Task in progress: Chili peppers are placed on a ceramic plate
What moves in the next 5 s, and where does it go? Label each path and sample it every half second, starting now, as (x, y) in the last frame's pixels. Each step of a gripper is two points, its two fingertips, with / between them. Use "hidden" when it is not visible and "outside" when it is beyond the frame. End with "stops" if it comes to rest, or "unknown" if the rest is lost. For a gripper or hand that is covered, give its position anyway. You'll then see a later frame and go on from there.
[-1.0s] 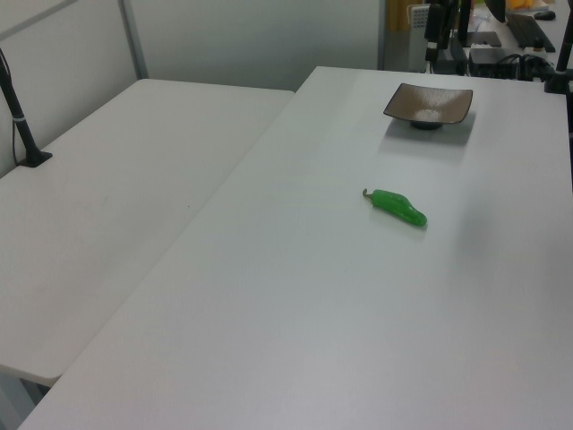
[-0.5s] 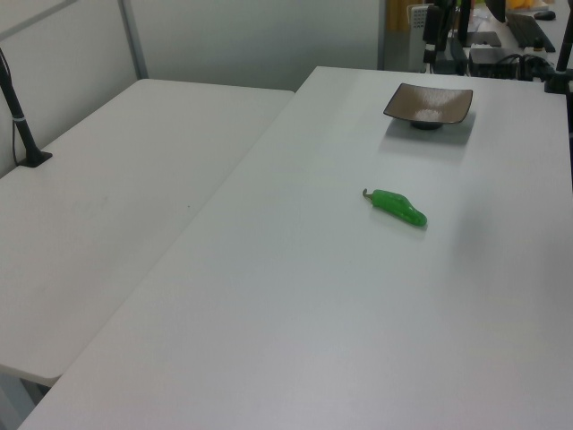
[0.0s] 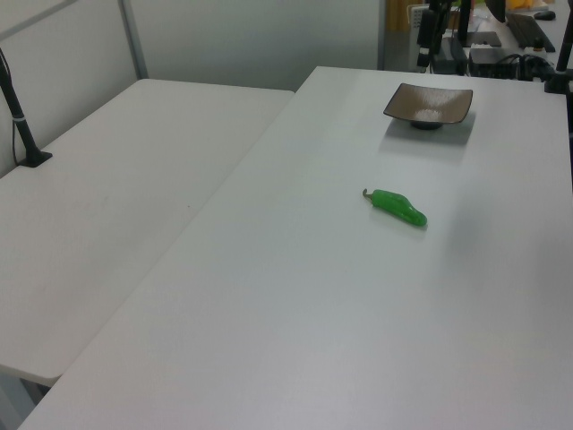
green chili pepper: (397, 206) (397, 206) (397, 206) (397, 206) (397, 206) (396, 206) (392, 203) (388, 178) (399, 137) (411, 117) (415, 107)
gripper: (433, 55)/(423, 67) (419, 84)/(409, 97) (414, 128)/(405, 143) (410, 165)/(401, 181) (400, 191)/(383, 205) (398, 202)/(384, 212) (394, 207)/(386, 213) (384, 183)/(376, 188) (397, 138)/(391, 142) (410, 115)/(405, 120) (413, 105)/(408, 111)

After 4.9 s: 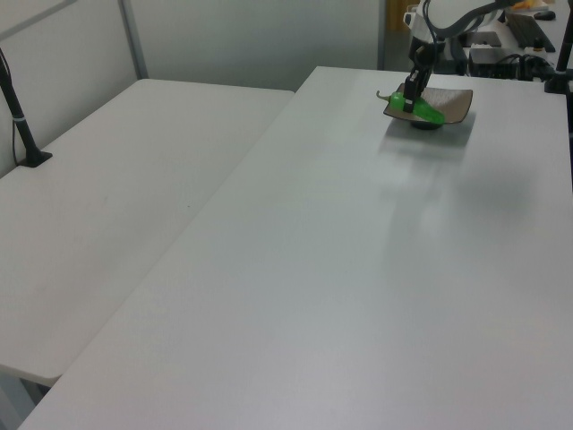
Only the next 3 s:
green chili pepper: (415, 107) (419, 103) (432, 104) stops
gripper: (413, 106)/(409, 112) (418, 100)/(413, 106) (423, 89)/(411, 103) (422, 87)/(406, 98) (430, 63)/(413, 72) (429, 52)/(413, 60) (422, 59)/(410, 73)

